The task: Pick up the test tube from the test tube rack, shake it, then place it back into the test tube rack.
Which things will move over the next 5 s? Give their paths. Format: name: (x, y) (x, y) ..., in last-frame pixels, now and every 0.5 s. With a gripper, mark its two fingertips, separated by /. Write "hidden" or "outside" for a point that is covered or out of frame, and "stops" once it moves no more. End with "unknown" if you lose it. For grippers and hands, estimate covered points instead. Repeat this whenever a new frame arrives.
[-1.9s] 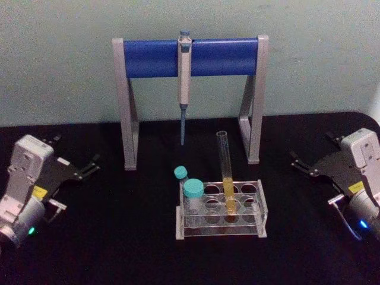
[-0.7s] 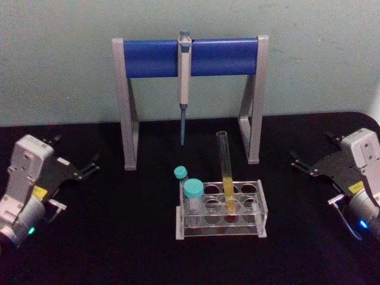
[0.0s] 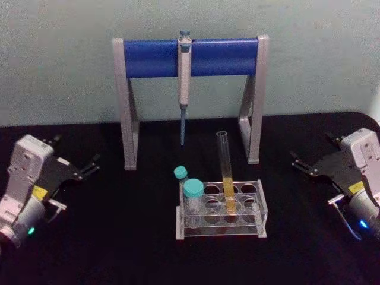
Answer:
robot's right gripper: (295, 152)/(328, 133) (295, 152)/(328, 133) (295, 152)/(328, 133) (295, 152)/(328, 134) (295, 152)/(328, 133) (286, 154)/(319, 135) (260, 165)/(288, 143) (237, 176)/(258, 152) (222, 173)/(240, 149) (212, 171)/(230, 146) (210, 170)/(228, 145)

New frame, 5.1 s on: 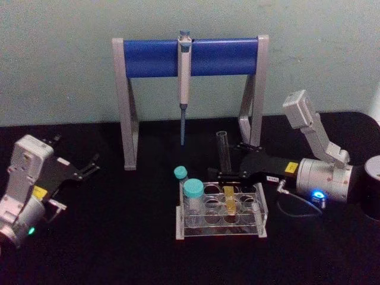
glass test tube with yellow liquid: (226, 173) (226, 173) (227, 172) (227, 171) (230, 162) (232, 143) (228, 129) (240, 126) (243, 142) (232, 128) (230, 122)
robot's right gripper: (211, 170)/(227, 146) (214, 164)/(223, 150) (218, 160)/(222, 154) (217, 159)/(221, 153) (223, 152)/(228, 145) (226, 130)/(231, 124) (221, 111)/(226, 105) (235, 110)/(240, 103) (236, 132)/(241, 125) (216, 118)/(221, 111) (225, 110)/(231, 104)

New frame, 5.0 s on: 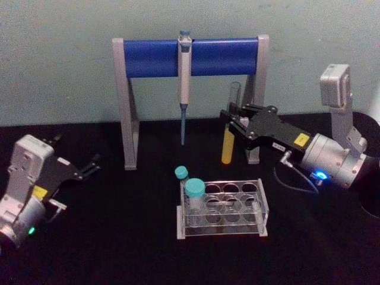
glass test tube with yellow liquid: (230, 122) (242, 126) (244, 142) (229, 133) (231, 125) (233, 125) (236, 127) (245, 142) (218, 137) (229, 125) (229, 125)
robot's right gripper: (225, 110)/(231, 104) (232, 110)/(238, 104) (239, 130)/(245, 124) (213, 124)/(218, 117) (227, 112)/(233, 106) (227, 112)/(233, 106) (231, 112)/(237, 106) (239, 129)/(245, 122) (212, 125)/(217, 118) (222, 112)/(228, 107) (225, 113)/(231, 108)

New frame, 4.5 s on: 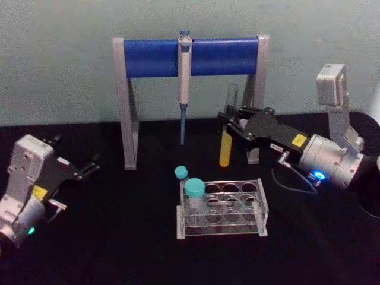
glass test tube with yellow liquid: (229, 125) (229, 125) (230, 126) (230, 126) (230, 126) (232, 135) (235, 146) (237, 153) (236, 159) (234, 169) (234, 173)
robot's right gripper: (222, 112)/(228, 107) (225, 113)/(231, 108) (224, 113)/(230, 107) (224, 113)/(230, 107) (224, 113)/(230, 107) (224, 118)/(229, 112) (229, 135)/(234, 128) (230, 139)/(236, 133) (229, 147)/(234, 141) (227, 158)/(232, 152) (226, 166)/(231, 160)

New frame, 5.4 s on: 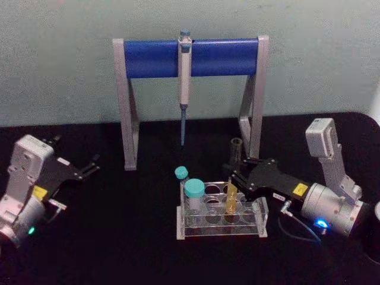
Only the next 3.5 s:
robot's right gripper: (227, 165)/(233, 160) (223, 170)/(235, 157) (218, 176)/(240, 152) (225, 177)/(247, 152) (272, 165)/(304, 148) (279, 172)/(313, 162) (277, 175)/(310, 165) (277, 175)/(310, 165)

